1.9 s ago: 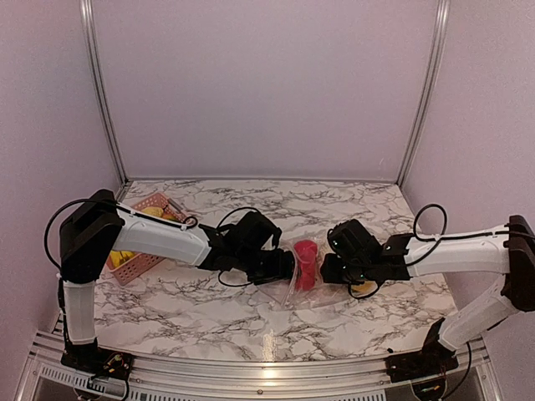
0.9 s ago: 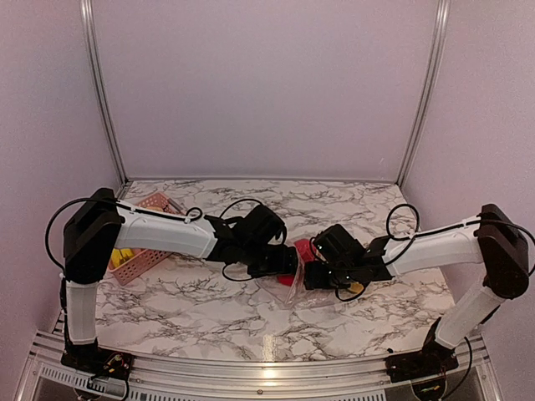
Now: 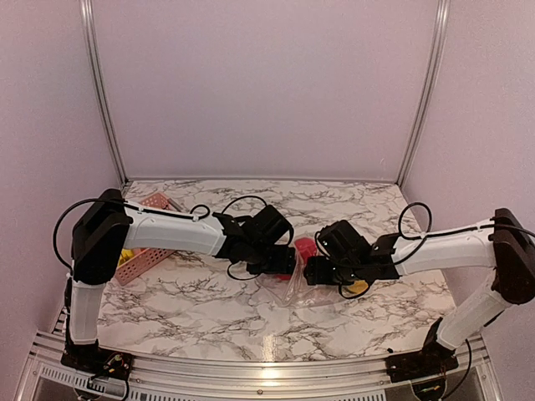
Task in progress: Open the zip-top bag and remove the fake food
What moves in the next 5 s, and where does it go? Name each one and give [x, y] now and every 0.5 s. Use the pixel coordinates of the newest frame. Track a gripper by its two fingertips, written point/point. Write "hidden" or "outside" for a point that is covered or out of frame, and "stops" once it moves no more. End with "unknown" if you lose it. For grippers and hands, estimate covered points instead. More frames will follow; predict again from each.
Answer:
red toy apple: [285, 267] [277, 266] [262, 263] [245, 249] [210, 242] [174, 237] [140, 233] [136, 242] stops
robot's left gripper: [270, 268]/[294, 268] [263, 267]/[287, 267] [248, 266]/[273, 266] [228, 255]/[254, 253] [181, 233]/[206, 224] [139, 233]/[159, 219] [124, 241]/[143, 226] [129, 252]/[147, 238] [124, 245]/[148, 224] [127, 232]/[153, 212] [186, 253]/[218, 242]
robot's right gripper: [304, 273]/[327, 274] [307, 271]/[329, 272] [308, 272]/[331, 273] [308, 271]/[332, 272] [309, 269]/[332, 270] [310, 269]/[333, 270] [311, 265]/[334, 266] [312, 265]/[335, 266] [312, 264]/[336, 265] [313, 262]/[337, 263] [324, 249]/[345, 251]

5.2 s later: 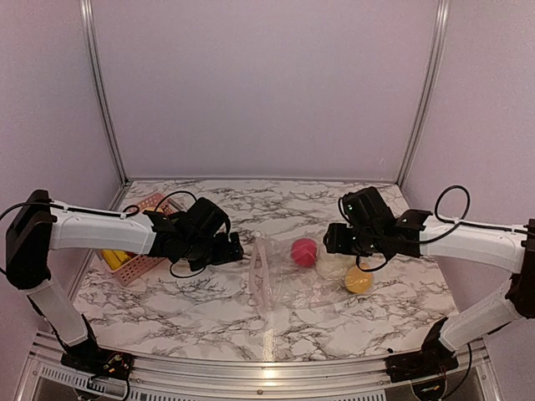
pinkish-red round toy fruit: [304, 251] [304, 251] [304, 251] [302, 254] [299, 264] [294, 271] [291, 276] [292, 276] [293, 275] [292, 275] [278, 283]
robot's left gripper: [210, 259]/[242, 251] [245, 269]/[276, 263] [255, 268]/[276, 264] [267, 277]/[284, 273] [272, 274]/[292, 269] [274, 274]/[298, 270] [273, 275]/[303, 273] [271, 275]/[302, 275] [266, 275]/[293, 276] stops
robot's right gripper: [325, 239]/[344, 242] [312, 230]/[328, 232] [309, 238]/[321, 239] [306, 236]/[313, 236] [306, 246]/[314, 246] [298, 253]/[308, 253] [296, 257]/[309, 256] [294, 256]/[311, 256] [301, 239]/[311, 239] [301, 258]/[307, 258] [294, 267]/[306, 267]

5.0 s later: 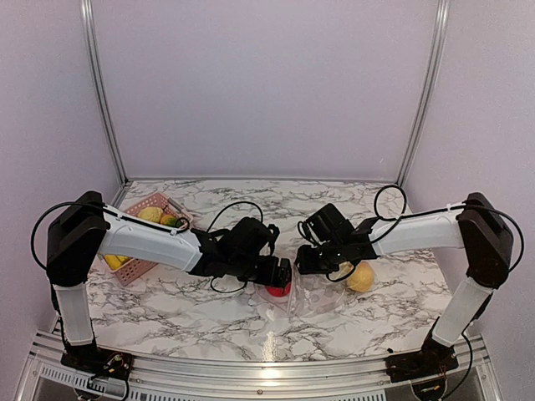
pinkish-red round toy fruit: [278, 283] [276, 284] [275, 283] [274, 279] [271, 274] [258, 267] [231, 242] [182, 217] [134, 218] [117, 228] [118, 231]
robot's left gripper: [265, 273]/[293, 277] [261, 274]/[289, 279] [259, 278]/[288, 284] [258, 279]/[283, 284] [257, 270]/[282, 274] [240, 264]/[266, 268] [214, 241]/[242, 239] [167, 218]/[192, 208] [118, 226]/[138, 211] [105, 233]/[123, 215] [103, 228]/[126, 206]
robot's right gripper: [294, 267]/[306, 267] [291, 268]/[306, 268] [291, 268]/[306, 268] [290, 268]/[307, 268] [291, 267]/[308, 267] [292, 267]/[308, 267] [294, 260]/[311, 260] [300, 239]/[317, 240] [308, 230]/[326, 231] [311, 229]/[329, 230] [312, 229]/[331, 230]

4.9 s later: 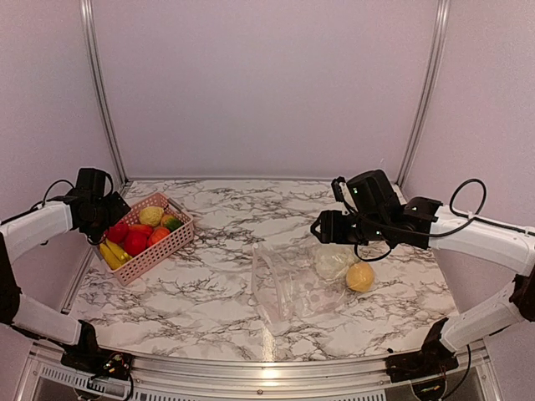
robot's left gripper: [102, 230]/[125, 208] [154, 237]/[183, 222] [218, 272]/[251, 267] [248, 277]/[279, 275] [268, 282]/[290, 280] [268, 293]/[285, 291] [268, 294]/[285, 291] [268, 293]/[285, 291] [268, 293]/[285, 291] [268, 294]/[285, 292] [263, 295]/[278, 293]
robot's right gripper: [311, 229]/[330, 231] [315, 231]/[335, 232] [329, 243]/[349, 245] [335, 242]/[351, 244] [335, 246]/[346, 248] [342, 246]/[348, 247] [343, 245]/[348, 246] [345, 240]/[356, 243] [351, 241]/[367, 244] [350, 245]/[353, 246] [356, 229]/[356, 229]

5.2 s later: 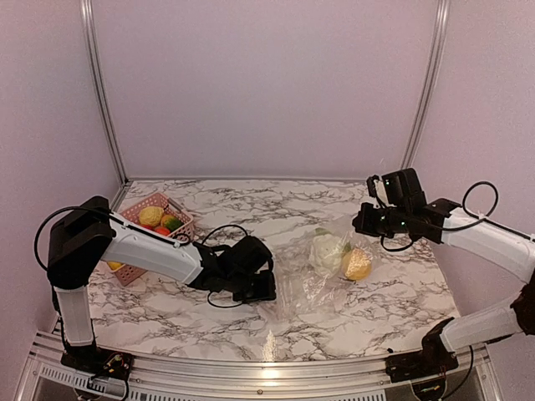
clear zip-top bag: [316, 271] [318, 268] [319, 270] [320, 278] [320, 279] [320, 280] [320, 280] [318, 281] [316, 282] [319, 279] [321, 279]
white toy cauliflower: [329, 253] [318, 260] [315, 266] [323, 269] [324, 269] [324, 269] [321, 270] [316, 272] stops
yellow-orange round toy fruit: [356, 264] [349, 265] [348, 270] [353, 283] [354, 283] [354, 283] [355, 284] [354, 285] [351, 286] [354, 284] [355, 283]
robot's left gripper: [264, 295]/[278, 293] [264, 294]/[281, 291] [263, 293]/[281, 290] [263, 293]/[281, 291] [262, 293]/[280, 291] [262, 293]/[280, 291] [262, 293]/[281, 291] [264, 291]/[285, 289] [271, 288]/[295, 286] [283, 280]/[310, 278] [287, 281]/[318, 280]
robot's right gripper: [354, 222]/[354, 222] [358, 210]/[358, 210] [364, 221]/[364, 221] [363, 235]/[375, 237] [351, 237]/[361, 238] [334, 249]/[343, 249] [335, 257]/[342, 258] [325, 260]/[340, 259] [326, 261]/[341, 259] [326, 250]/[337, 250] [323, 263]/[330, 263]

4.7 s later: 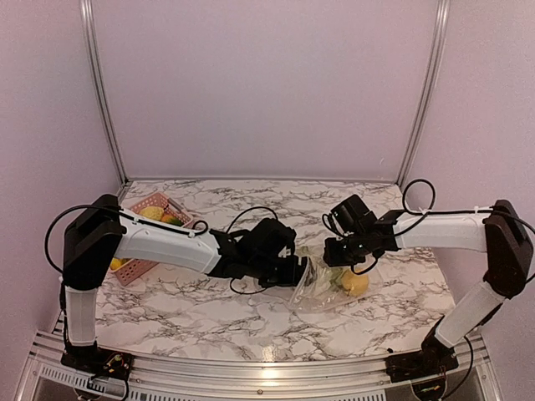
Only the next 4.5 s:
white toy cauliflower: [315, 275] [317, 277] [317, 277] [316, 276] [309, 271] [302, 270] [307, 277] [303, 282] [302, 285] [300, 288]
yellow-orange round toy fruit: [354, 282] [355, 283] [356, 284] [355, 283] [351, 282] [343, 282] [347, 282] stops
robot's left gripper: [286, 280]/[316, 278] [287, 280]/[319, 280] [288, 279]/[317, 279] [289, 277]/[311, 278] [284, 270]/[305, 271] [276, 273]/[295, 275] [284, 280]/[302, 281] [280, 285]/[299, 288] [276, 286]/[303, 291] [271, 284]/[303, 290]
robot's right gripper: [324, 259]/[333, 259] [322, 264]/[330, 264] [320, 264]/[331, 263] [321, 261]/[335, 261] [329, 257]/[343, 258] [330, 258]/[343, 259] stops

